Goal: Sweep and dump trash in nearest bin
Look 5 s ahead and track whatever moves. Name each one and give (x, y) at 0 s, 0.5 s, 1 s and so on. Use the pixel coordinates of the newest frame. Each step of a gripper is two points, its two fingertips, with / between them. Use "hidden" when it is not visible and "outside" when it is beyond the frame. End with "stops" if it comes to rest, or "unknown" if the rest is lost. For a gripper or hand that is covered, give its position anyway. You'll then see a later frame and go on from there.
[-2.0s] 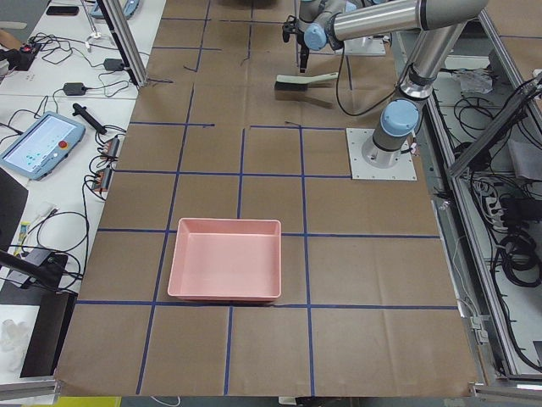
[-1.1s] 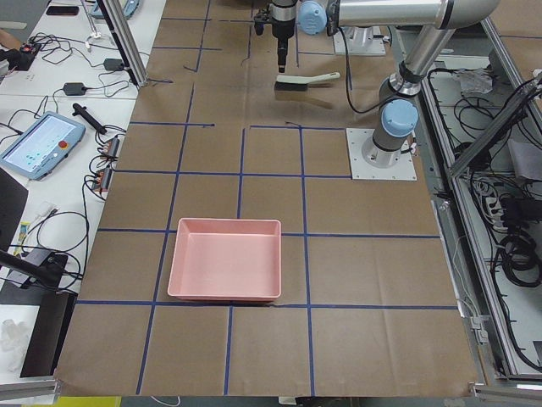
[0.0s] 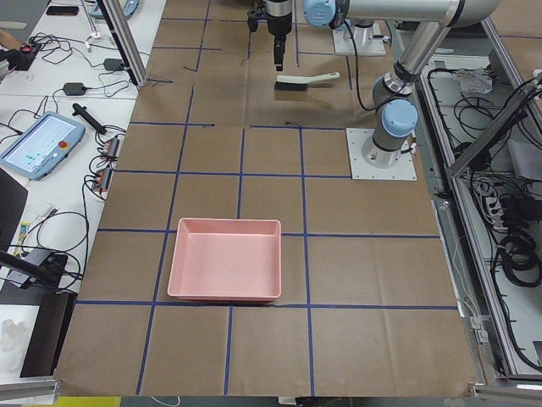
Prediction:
robot's left gripper: (280, 71)/(282, 55) (283, 79)/(284, 62) (284, 82)/(284, 65) (282, 83)/(283, 67) (278, 83)/(280, 67) (277, 80)/(279, 63) (277, 78)/(280, 63) (278, 76)/(281, 60) (280, 76)/(283, 60) (280, 77)/(283, 61) (284, 79)/(287, 63)
robot's right gripper: outside outside outside outside outside outside outside outside outside outside (241, 8)/(239, 4)

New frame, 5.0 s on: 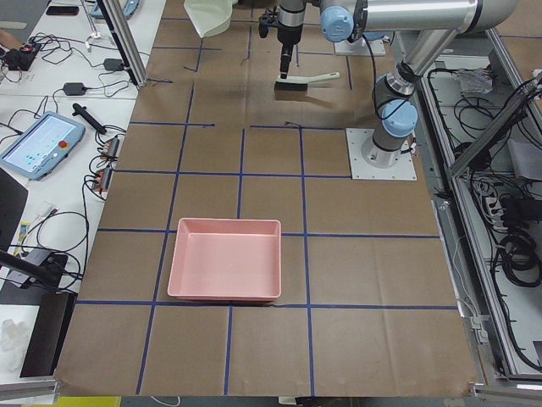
pale green dustpan: (209, 13) (211, 34) (213, 53) (215, 72) (215, 79) stops
robot's left gripper: (284, 79)/(287, 63) (277, 78)/(281, 62) (270, 74)/(273, 58) stops
robot's right gripper: (241, 5)/(239, 0) (242, 33)/(241, 28) (241, 57)/(240, 53) (241, 71)/(241, 66) (241, 74)/(241, 70) (239, 74)/(239, 69) (238, 74)/(238, 62) (238, 55)/(239, 41) (242, 28)/(242, 15) (248, 1)/outside outside

